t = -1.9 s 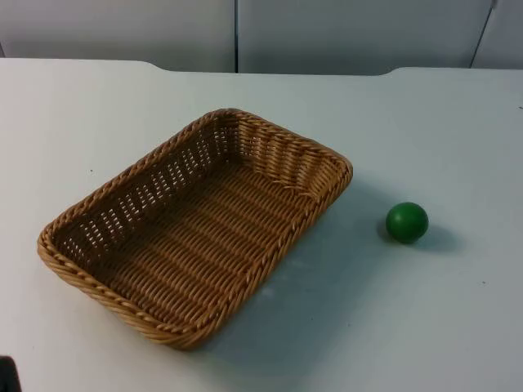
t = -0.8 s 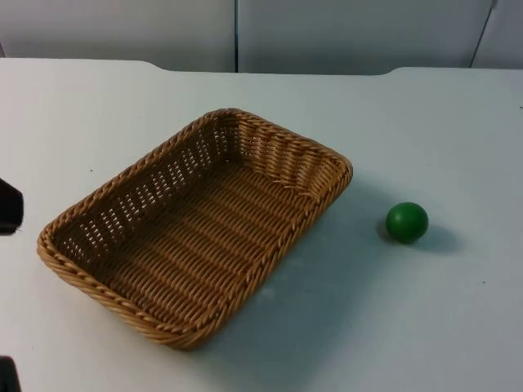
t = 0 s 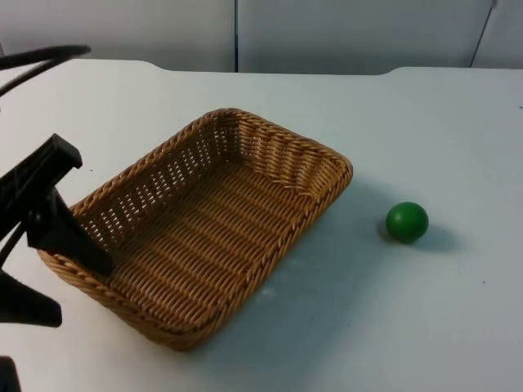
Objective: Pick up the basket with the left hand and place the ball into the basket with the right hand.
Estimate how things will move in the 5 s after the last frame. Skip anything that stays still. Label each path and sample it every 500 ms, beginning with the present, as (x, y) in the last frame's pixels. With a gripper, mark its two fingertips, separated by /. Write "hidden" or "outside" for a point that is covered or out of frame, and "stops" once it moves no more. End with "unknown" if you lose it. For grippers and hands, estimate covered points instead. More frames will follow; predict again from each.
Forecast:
brown wicker basket: (195, 227) (195, 227) (195, 227) (183, 210) (174, 193) (175, 175) (174, 161) (161, 166) (149, 171) (170, 137) (170, 137)
left gripper: (110, 269)/(59, 317) (122, 249)/(63, 322) (113, 259)/(57, 329) (93, 254)/(62, 296) (75, 245)/(63, 264) (64, 219)/(49, 237) (56, 198)/(38, 216) outside outside (11, 145)/(0, 159) (11, 145)/(0, 159)

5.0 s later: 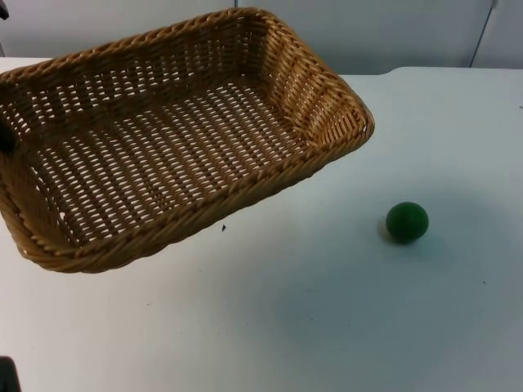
green ball: (407, 222) (407, 222) (407, 222) (407, 222) (407, 222) (407, 222) (421, 146) (436, 0) (291, 42) (196, 79) (176, 108)
right gripper: outside outside outside (494, 176)/(521, 163) (413, 202)/(461, 190) (378, 227)/(431, 215) (393, 165)/(441, 151) (407, 6)/(458, 0) (259, 62)/(311, 49) (163, 107)/(215, 89) (146, 134)/(195, 117)

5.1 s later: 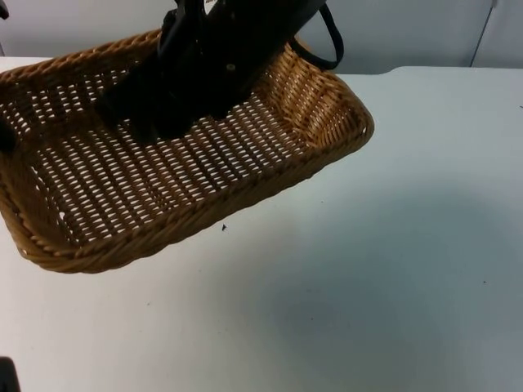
brown wicker basket: (170, 138) (169, 139) (168, 140) (168, 141) (171, 146) (183, 168) (196, 190) (207, 208) (210, 214) (213, 219) (215, 223)
green ball: (172, 114) (194, 143) (217, 173) (212, 176) (209, 184) (214, 207) (218, 231) (222, 250) (227, 253) (232, 256) (235, 258)
left gripper: (11, 145)/(0, 159) (11, 145)/(0, 159) (11, 145)/(0, 159) (11, 145)/(0, 159) (16, 148)/(3, 162) (37, 163)/(20, 174) (58, 178)/(36, 186) (76, 189)/(49, 196) (86, 185)/(50, 198) (95, 180)/(50, 199) (103, 177)/(51, 200)
right gripper: (143, 140)/(191, 122) (139, 136)/(194, 117) (135, 131)/(196, 111) outside outside outside outside outside outside outside outside

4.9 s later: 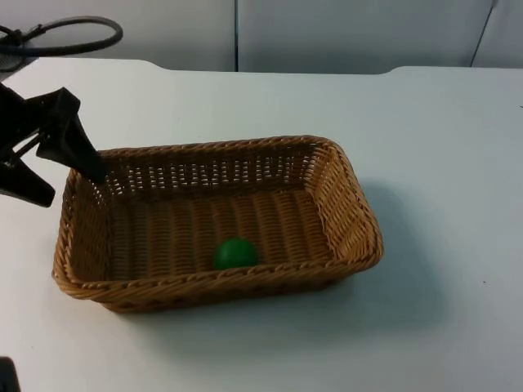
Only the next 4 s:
green ball: (236, 258) (230, 258) (225, 258) stops

